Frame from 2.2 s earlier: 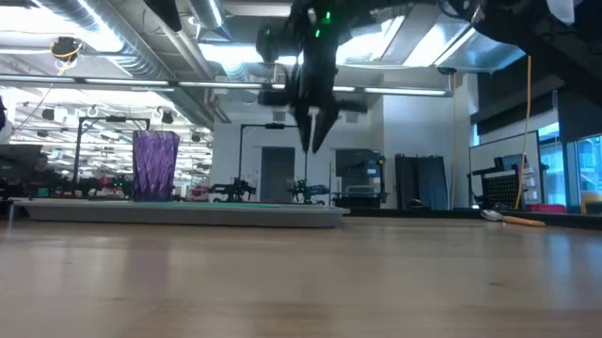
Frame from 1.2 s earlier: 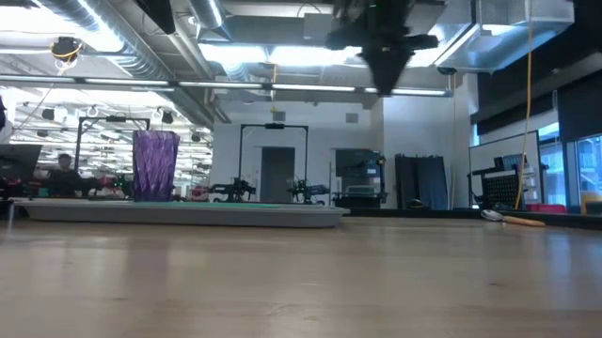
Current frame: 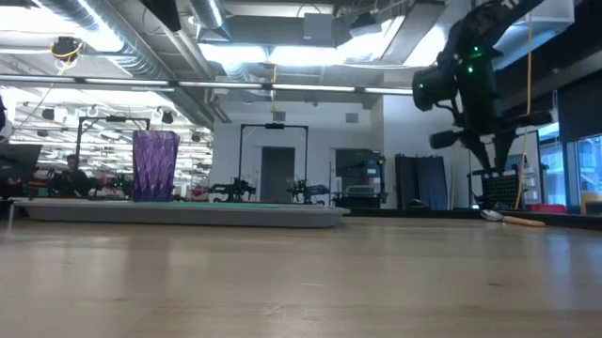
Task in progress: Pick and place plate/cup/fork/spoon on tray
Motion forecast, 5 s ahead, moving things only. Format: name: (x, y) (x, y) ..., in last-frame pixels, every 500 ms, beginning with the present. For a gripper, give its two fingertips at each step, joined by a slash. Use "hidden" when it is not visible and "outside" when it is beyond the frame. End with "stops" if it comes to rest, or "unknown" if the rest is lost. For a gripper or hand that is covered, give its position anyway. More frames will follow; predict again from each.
metal spoon with wooden handle: (513, 220) (513, 220) (510, 219) (506, 219) (501, 219) (496, 218) stops
robot's left gripper: (177, 31)/(179, 31) (185, 31)/(188, 31) (196, 53)/(199, 54) (209, 71)/(211, 72) stops
robot's right gripper: (490, 177)/(499, 176) (521, 196)/(530, 193) (520, 215)/(529, 214) (527, 221)/(536, 219) (518, 226)/(527, 224) (491, 207)/(499, 206) (471, 191)/(479, 190) (484, 195)/(492, 195) (492, 208)/(500, 208) (489, 209)/(497, 209) (488, 210)/(496, 210)

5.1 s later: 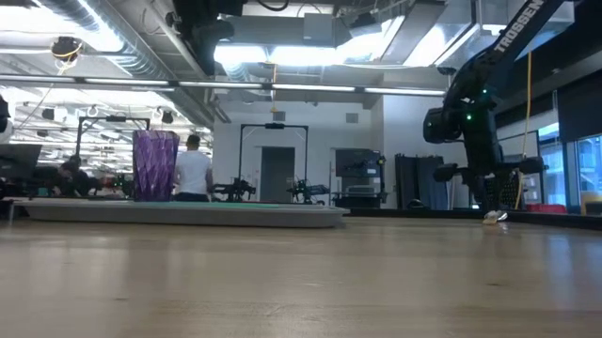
robot's right gripper: (489, 210)/(496, 210) (489, 212)/(497, 211) (490, 216)/(498, 215) (490, 217)/(499, 216) (487, 220)/(496, 219) (484, 220)/(492, 219) (483, 219)/(491, 218) (492, 209)/(500, 208) (495, 207)/(503, 206) (500, 215)/(508, 214) (501, 223)/(509, 222)

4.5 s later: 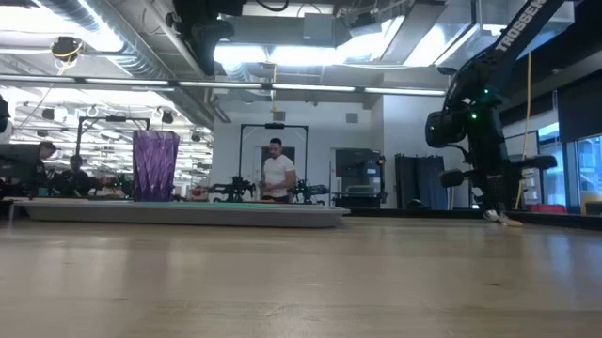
metal spoon with wooden handle: (501, 219) (504, 219) (503, 219) (481, 221) (468, 223) (460, 219) (457, 222) (445, 221) (434, 212) (423, 219) (420, 222)
robot's right gripper: (500, 215)/(508, 214) (501, 223)/(509, 222) (498, 222)/(498, 222) (478, 224)/(478, 224) (458, 226)/(460, 226) (448, 221)/(455, 221) (448, 233)/(455, 233) (439, 226)/(439, 226) (416, 208)/(416, 208) (420, 219)/(420, 219) (420, 222)/(422, 223)

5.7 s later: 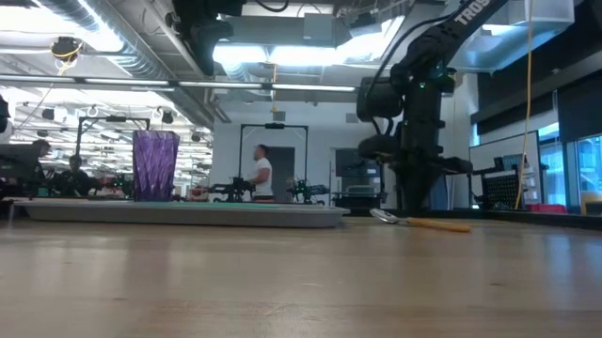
metal spoon with wooden handle: (420, 222) (420, 222) (420, 222) (420, 222) (420, 222) (420, 222) (420, 222) (414, 219) (399, 210) (377, 195) (346, 199)
robot's right gripper: (412, 213)/(412, 213) (408, 210)/(412, 211) (409, 211)/(411, 211) (404, 210)/(409, 211) (397, 209)/(398, 209) (394, 212)/(406, 215) (400, 231)/(411, 233) (401, 232)/(402, 232) (378, 209)/(378, 209) (361, 193)/(361, 193) (326, 195)/(326, 195)

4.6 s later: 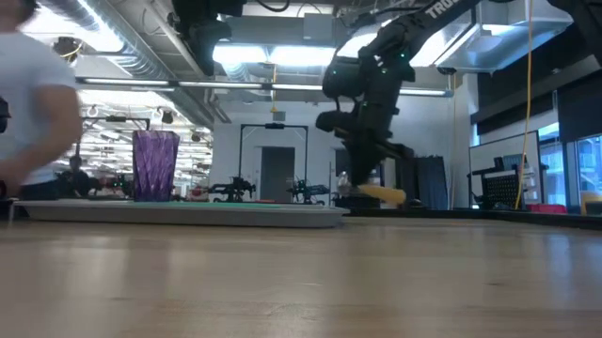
metal spoon with wooden handle: (373, 192) (339, 201) hidden hidden hidden hidden hidden hidden hidden hidden hidden
robot's right gripper: (355, 188)/(355, 188) (321, 199)/(321, 199) (310, 216)/(310, 216) (318, 212)/(318, 212) (323, 210)/(324, 210) (317, 209)/(320, 210) (303, 189)/(306, 190) (313, 187)/(315, 187) (311, 188)/(312, 189) (307, 190)/(312, 191) (311, 204)/(317, 206)

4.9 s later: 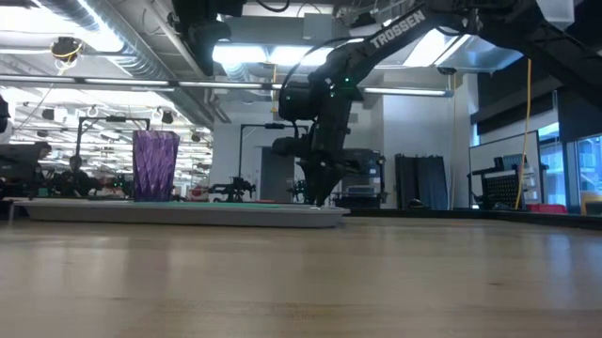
metal spoon with wooden handle: hidden hidden hidden (330, 203) (346, 203) (350, 203) (346, 202) (343, 203) hidden hidden hidden
robot's right gripper: (311, 204)/(317, 206) (312, 214)/(319, 215) (309, 219)/(310, 219) (310, 208)/(310, 208) (326, 205)/(326, 205) (333, 204)/(333, 204) (324, 208)/(326, 208) (319, 209)/(323, 209) (305, 193)/(309, 194) (297, 195)/(297, 196) (307, 208)/(307, 208)

